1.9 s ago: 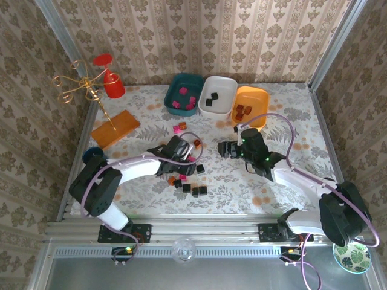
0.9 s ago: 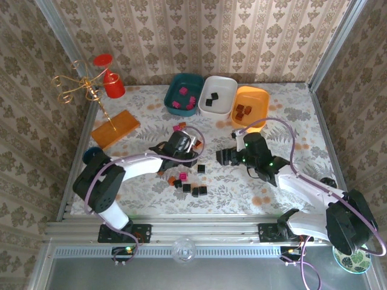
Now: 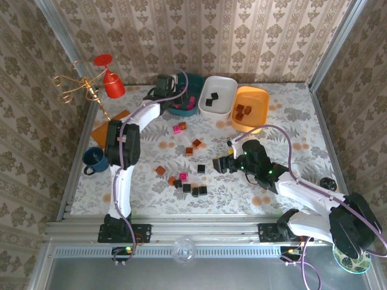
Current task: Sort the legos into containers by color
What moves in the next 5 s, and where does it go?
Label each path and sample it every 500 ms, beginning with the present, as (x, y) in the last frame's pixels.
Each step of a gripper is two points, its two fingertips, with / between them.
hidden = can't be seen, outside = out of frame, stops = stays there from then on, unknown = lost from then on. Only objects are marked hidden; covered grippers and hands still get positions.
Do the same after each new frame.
robot's left gripper: (175, 95)/(184, 94) (167, 112)/(181, 112) (168, 136)/(182, 136) (171, 129)/(183, 129) (171, 131)/(178, 131) (167, 124)/(174, 125) (169, 104)/(176, 103) (164, 126)/(178, 128) (163, 132)/(174, 134) (164, 125)/(173, 126) (167, 125)/(172, 125)

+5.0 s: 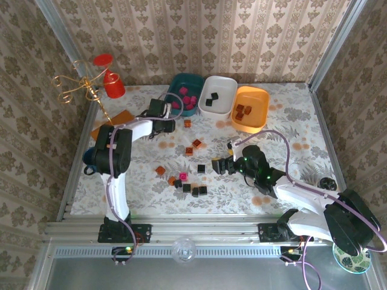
brown lego brick: (187, 123) (187, 123) (187, 123) hidden hidden hidden hidden hidden (243, 124) stops
robot's left gripper: (167, 125)/(172, 125) (171, 94)/(177, 94) (169, 105)/(182, 106) (181, 126)/(195, 128) (186, 120)/(194, 121) (186, 123)/(193, 124) (218, 115)/(224, 117) (239, 105)/(249, 109) (208, 119)/(221, 124) (164, 153)/(178, 156) (161, 158)/(176, 160)
robot's right gripper: (213, 159)/(228, 151) (205, 139)/(224, 131) (206, 137)/(225, 132) (215, 151)/(234, 145) (216, 151)/(235, 144) (216, 151)/(235, 144) (241, 144)/(263, 143) (247, 143)/(269, 144) (242, 146)/(263, 146) (201, 156)/(218, 149) (193, 170)/(209, 165)

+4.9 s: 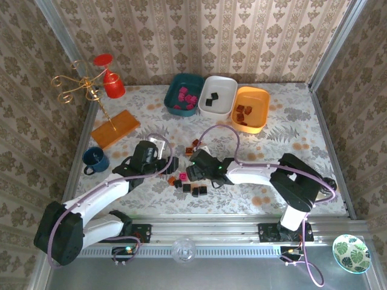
robot's left gripper: (162, 157)/(176, 159) (162, 155)/(176, 158) (163, 156)/(177, 158) (162, 153)/(175, 156) (157, 159)/(172, 160) (154, 161)/(169, 163) (155, 161)/(169, 162) (155, 161)/(169, 163) (156, 161)/(170, 163) stops
robot's right gripper: (192, 170)/(209, 165) (199, 168)/(209, 166) (206, 153)/(213, 152) (215, 104)/(221, 105) (210, 97)/(224, 99) (198, 174)/(211, 162) (205, 197)/(216, 185) (203, 188)/(213, 178) (202, 182)/(208, 177) (206, 153)/(211, 150) (214, 102)/(220, 103)

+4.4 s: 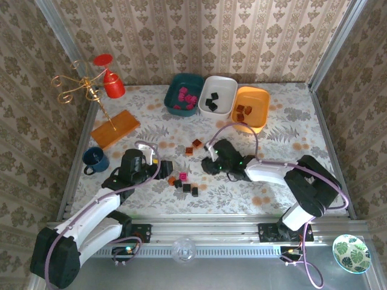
robot's left gripper: (158, 161)/(171, 163) (158, 159)/(172, 161) (156, 161)/(170, 162) (153, 171)/(167, 171) (156, 170)/(169, 169) (162, 167)/(172, 167) (162, 166)/(168, 166) (189, 125)/(195, 127) (231, 112)/(237, 114) (239, 107)/(249, 113) (197, 128)/(210, 135)
robot's right gripper: (204, 164)/(210, 161) (212, 106)/(218, 107) (211, 96)/(225, 97) (203, 142)/(218, 138) (205, 140)/(220, 136) (208, 139)/(223, 135) (209, 140)/(225, 136) (231, 136)/(250, 135) (251, 147)/(271, 148) (258, 148)/(278, 150) (245, 151)/(264, 151)

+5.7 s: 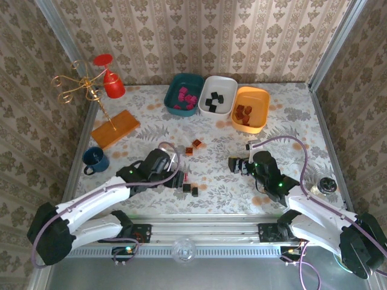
robot's left gripper: (170, 172)/(181, 176) (172, 188)/(181, 189) (173, 184)/(183, 186) (175, 180)/(184, 181) (178, 156)/(185, 157) (198, 108)/(204, 108) (210, 96)/(218, 97) (191, 119)/(203, 123) (180, 180)/(189, 184) (186, 193)/(196, 197) (195, 190)/(204, 195)
robot's right gripper: (232, 157)/(250, 154) (232, 157)/(250, 154) (232, 156)/(250, 153) (232, 156)/(251, 153) (232, 156)/(251, 153) (231, 156)/(250, 152) (228, 153)/(247, 147) (230, 152)/(249, 146) stops

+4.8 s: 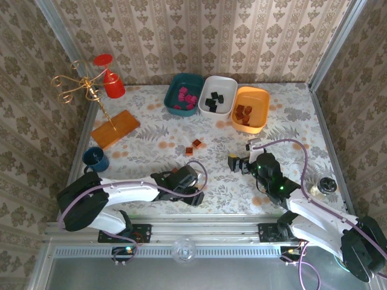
brown lego brick: (197, 143) (197, 143) (197, 143) (197, 143) (197, 143) (197, 143) (197, 143) hidden hidden hidden (245, 112)
robot's left gripper: (191, 193)/(201, 198) (201, 188)/(206, 191) (199, 166)/(203, 168) (206, 108)/(211, 109) (216, 95)/(227, 98) (179, 125)/(193, 128) (159, 152)/(173, 154) (158, 153)/(172, 154) (160, 152)/(173, 154) (163, 152)/(177, 155) (159, 153)/(173, 155)
robot's right gripper: (231, 155)/(250, 149) (232, 154)/(251, 149) (234, 152)/(254, 147) (233, 153)/(252, 148) (233, 153)/(252, 148) (220, 152)/(238, 147) (196, 149)/(208, 143) (192, 144)/(200, 139) (207, 131)/(213, 129) (250, 106)/(258, 108) (222, 116)/(238, 115)

